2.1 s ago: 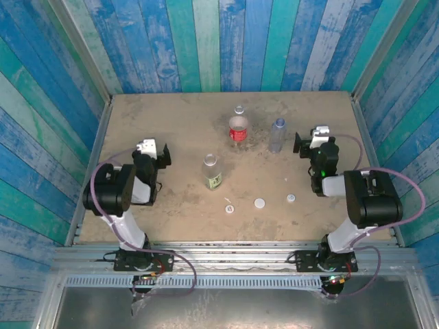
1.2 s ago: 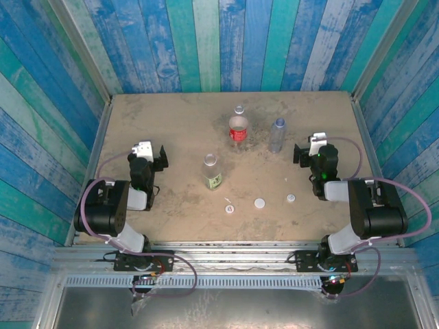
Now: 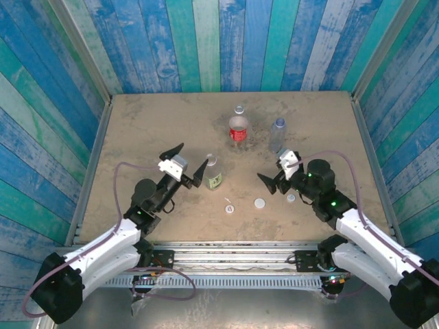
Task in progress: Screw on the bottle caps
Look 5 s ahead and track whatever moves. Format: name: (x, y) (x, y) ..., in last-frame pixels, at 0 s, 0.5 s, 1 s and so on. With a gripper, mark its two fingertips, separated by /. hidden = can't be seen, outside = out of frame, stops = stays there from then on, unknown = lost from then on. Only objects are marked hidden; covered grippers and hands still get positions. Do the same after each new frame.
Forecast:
clear bottle with green label: (212, 172) (212, 172) (213, 172) (215, 172) (217, 172) (226, 172) (235, 171) stops
robot's left gripper: (184, 145)/(207, 160) (198, 160)/(216, 177) (203, 166)/(220, 182) (206, 167)/(221, 181) (211, 167)/(221, 177) (222, 165)/(230, 176) (232, 163)/(239, 175) (232, 166)/(239, 178) (233, 166)/(239, 178) (231, 163)/(241, 182) (233, 162)/(243, 181)
robot's right gripper: (259, 173)/(277, 154) (246, 186)/(260, 163) (245, 187)/(258, 165) (245, 187)/(258, 165) (247, 180)/(264, 160) (257, 171)/(279, 158) (265, 177)/(288, 167) (263, 195)/(286, 186) (253, 199)/(275, 188) stops

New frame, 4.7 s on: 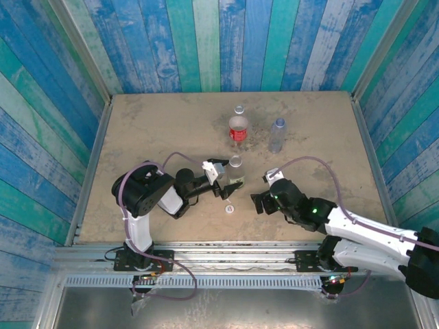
robot's right gripper: (252, 195)/(275, 185) (253, 196)/(276, 187) (254, 196)/(277, 188) (255, 203)/(275, 195) (253, 204)/(267, 197) (252, 205)/(265, 199) (253, 205)/(262, 201) (255, 205)/(264, 201) (248, 189)/(257, 185) (241, 170)/(250, 165) (236, 158)/(244, 152)

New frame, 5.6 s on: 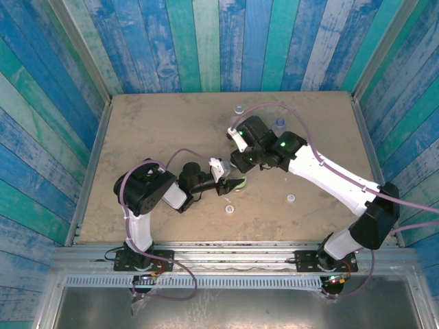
robot's right gripper: (232, 161)/(241, 155) (231, 162)/(240, 156) (230, 164)/(242, 156) (228, 163)/(244, 152) (235, 157)/(247, 150) (235, 157)/(244, 152) (236, 157)/(241, 155) (238, 164)/(245, 161) (237, 157)/(244, 154) (240, 170)/(244, 168) (237, 153)/(245, 150)

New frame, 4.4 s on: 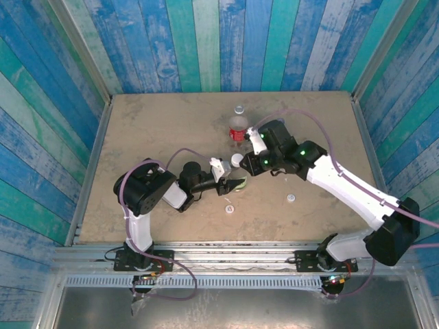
large white bottle cap: (237, 160) (237, 160) (238, 163) (239, 164) (238, 164) (239, 164) (242, 166) stops
robot's left gripper: (239, 168)/(244, 180) (239, 168)/(244, 180) (240, 169)/(244, 180) (241, 171)/(245, 183) (241, 171)/(245, 183) (241, 171)/(245, 183) (242, 172)/(246, 184) (243, 176)/(245, 188) (245, 175)/(246, 188) (245, 175)/(245, 188) (244, 171)/(245, 193)
robot's right gripper: (240, 164)/(244, 163) (239, 157)/(247, 155) (234, 155)/(239, 154) (240, 162)/(243, 161) (239, 165)/(247, 163) (237, 159)/(242, 158) (242, 172)/(254, 166) (249, 176)/(252, 154) (245, 172)/(243, 155) (241, 178)/(239, 165) (241, 177)/(239, 167)

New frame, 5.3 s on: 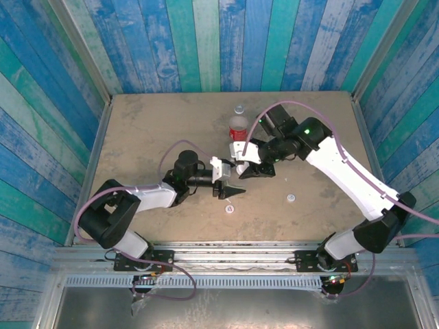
clear bottle with green label: (237, 179) (237, 180) (237, 180) (236, 176) (234, 168) (240, 180) (240, 186) (239, 184) (237, 179) (235, 181) (234, 182)
large white bottle cap: (243, 169) (243, 170) (243, 171) (244, 167) (247, 159) (251, 173) (252, 180) (251, 178) (248, 171) (245, 172) (243, 173)
robot's left gripper: (244, 171)/(245, 190) (244, 176)/(244, 190) (243, 177)/(243, 191) (242, 172)/(243, 186) (235, 157)/(241, 169) (247, 177)/(248, 191) (250, 183)/(249, 197) (249, 182)/(247, 197) (242, 168)/(245, 181) (236, 161)/(242, 173) (244, 180)/(243, 194)
robot's right gripper: (240, 177)/(238, 166) (240, 178)/(238, 165) (243, 177)/(242, 162) (243, 173)/(243, 162) (242, 160)/(250, 155) (253, 185)/(256, 163) (251, 189)/(250, 175) (249, 185)/(248, 174) (243, 171)/(247, 162) (239, 162)/(249, 156) (245, 181)/(246, 162)

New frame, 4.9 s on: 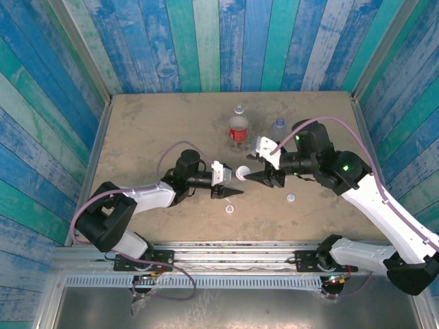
clear bottle with green label: (234, 182) (233, 183) (232, 185) (232, 185) (233, 186) (233, 180) (233, 174) (232, 170) (232, 165) (231, 161) (228, 159)
large white bottle cap: (243, 173) (241, 174) (240, 176) (239, 176) (239, 175) (240, 171) (240, 166) (240, 161) (240, 155) (239, 151) (236, 149)
robot's left gripper: (243, 177)/(243, 191) (245, 181)/(243, 196) (245, 183)/(242, 197) (245, 183)/(242, 197) (245, 181)/(242, 196) (241, 161)/(244, 175) (244, 174)/(243, 188) (244, 177)/(243, 191) (242, 164)/(244, 178) (235, 153)/(241, 165) (235, 153)/(241, 166)
robot's right gripper: (245, 176)/(248, 158) (239, 188)/(237, 171) (236, 186)/(235, 170) (235, 185)/(233, 170) (233, 184)/(232, 172) (231, 163)/(235, 153) (233, 174)/(237, 157) (232, 176)/(234, 164) (231, 163)/(235, 153) (227, 151)/(239, 140) (230, 151)/(244, 139)

